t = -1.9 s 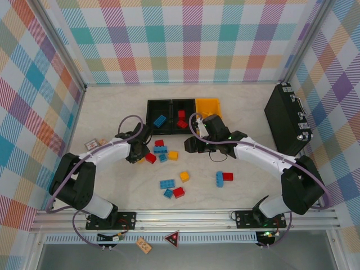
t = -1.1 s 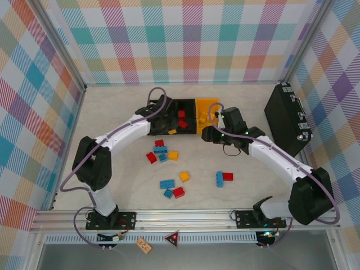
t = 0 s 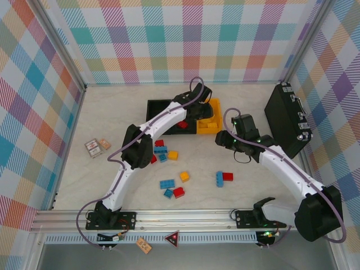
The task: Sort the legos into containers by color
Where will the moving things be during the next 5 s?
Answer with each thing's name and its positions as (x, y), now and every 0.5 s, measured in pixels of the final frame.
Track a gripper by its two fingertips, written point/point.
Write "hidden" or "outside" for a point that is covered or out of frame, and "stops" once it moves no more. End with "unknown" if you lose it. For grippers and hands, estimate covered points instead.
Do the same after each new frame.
yellow lego brick: (173, 155) (173, 155) (173, 155) (173, 155) (173, 155) (173, 155) (174, 155) (183, 145) (193, 133) (202, 122) (206, 116)
robot's left gripper: (204, 115)/(210, 114) (203, 116)/(211, 114) (194, 119)/(204, 118) (177, 140)/(187, 140) (168, 146)/(181, 145) (167, 153)/(179, 153) (171, 155)/(180, 155) (174, 152)/(181, 152) (185, 135)/(192, 135) (198, 118)/(205, 119) (200, 112)/(207, 112)
robot's right gripper: (219, 139)/(228, 141) (219, 138)/(228, 141) (216, 138)/(226, 141) (207, 144)/(215, 145) (203, 149)/(211, 150) (201, 148)/(209, 149) (201, 149)/(210, 149) (203, 148)/(211, 148) (211, 141)/(220, 143) (215, 139)/(224, 142) (217, 137)/(226, 140)

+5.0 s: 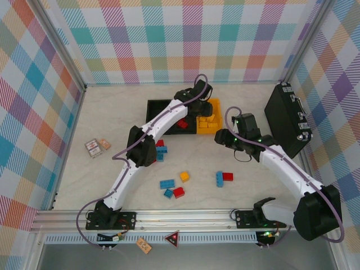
long blue lego brick: (219, 179) (219, 179) (219, 179) (219, 179) (219, 179) (219, 179) (219, 179) (219, 179) hidden hidden (163, 121)
robot's left gripper: (200, 111)/(207, 112) (199, 109)/(211, 109) (197, 110)/(209, 110) (186, 120)/(198, 120) (176, 140)/(188, 140) (170, 153)/(182, 153) (166, 161)/(177, 160) (162, 161)/(174, 160) (143, 159)/(154, 154) (133, 161)/(143, 154) (133, 161)/(143, 154)
robot's right gripper: (217, 137)/(226, 140) (219, 137)/(228, 140) (219, 137)/(228, 140) (215, 140)/(224, 143) (215, 157)/(225, 159) (219, 181)/(229, 182) (217, 183)/(225, 184) (215, 181)/(219, 181) (187, 152)/(191, 152) (164, 132)/(168, 132) (162, 125)/(165, 124)

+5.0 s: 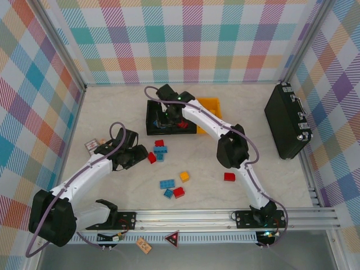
red lego brick: (151, 157) (151, 157) (151, 157) (151, 157) (151, 157) (149, 159) hidden (179, 126) (184, 123) stops
robot's left gripper: (133, 161)/(143, 154) (134, 161)/(144, 155) (137, 161)/(148, 155) (142, 162)/(154, 156) (144, 159)/(155, 154) (146, 159)/(151, 157) (148, 148)/(153, 146) (167, 131)/(172, 129) (182, 121)/(187, 119) (185, 118)/(191, 116) (183, 118)/(191, 117)
robot's right gripper: (162, 125)/(165, 124) (161, 122)/(167, 121) (164, 123)/(171, 122) (177, 139)/(185, 138) (182, 144)/(190, 143) (182, 144)/(190, 143) (182, 145)/(190, 144) (193, 141)/(202, 141) (202, 143)/(211, 144) stops

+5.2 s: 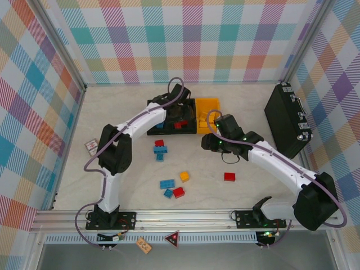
red lego brick: (229, 177) (229, 177) (229, 177) (229, 177) (228, 176) (226, 173) hidden hidden hidden (186, 114) (185, 112)
robot's left gripper: (181, 118)/(190, 116) (181, 131)/(191, 130) (180, 150)/(190, 150) (180, 153)/(190, 153) (179, 155)/(189, 155) (176, 157)/(186, 157) (162, 154)/(172, 152) (157, 154)/(167, 151) (156, 154)/(165, 151) stops
robot's right gripper: (204, 143)/(213, 144) (210, 149)/(223, 151) (222, 170)/(237, 172) (224, 177)/(235, 178) (223, 176)/(233, 178) (219, 168)/(227, 169) (199, 136)/(207, 137) (186, 117)/(194, 117) (184, 111)/(191, 110) stops

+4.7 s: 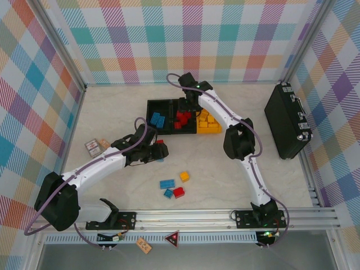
robot's left gripper: (155, 155)/(165, 152) (153, 154)/(163, 151) (151, 156)/(162, 153) (149, 167)/(160, 163) (143, 178)/(153, 173) (139, 183)/(150, 177) (140, 183)/(151, 177) (141, 181)/(152, 176) (151, 162)/(162, 156) (154, 155)/(165, 150) (154, 155)/(165, 150)
robot's right gripper: (183, 110)/(193, 109) (184, 108)/(195, 107) (190, 128)/(200, 127) (188, 164)/(199, 159) (181, 189)/(191, 181) (175, 198)/(185, 189) (176, 198)/(184, 191) (177, 188)/(184, 182) (177, 143)/(185, 140) (177, 120)/(185, 118) (183, 122)/(191, 119)

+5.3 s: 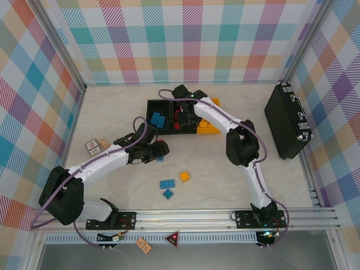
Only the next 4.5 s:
red lego brick: (159, 143) (159, 143) hidden hidden hidden hidden hidden hidden hidden (187, 119)
robot's left gripper: (155, 156)/(165, 151) (155, 157)/(166, 152) (153, 148)/(166, 144) (152, 142)/(165, 139) (154, 144)/(164, 142) (156, 143)/(163, 141) (158, 136)/(165, 135) (174, 120)/(181, 119) (182, 115)/(189, 114) (184, 114)/(193, 113)
robot's right gripper: (183, 124)/(193, 121) (182, 123)/(193, 120) (189, 130)/(200, 128) (196, 141)/(207, 140) (196, 143)/(208, 142) (196, 142)/(207, 141) (188, 141)/(199, 141) (197, 138)/(208, 139) (203, 140)/(214, 141) (204, 140)/(216, 142)

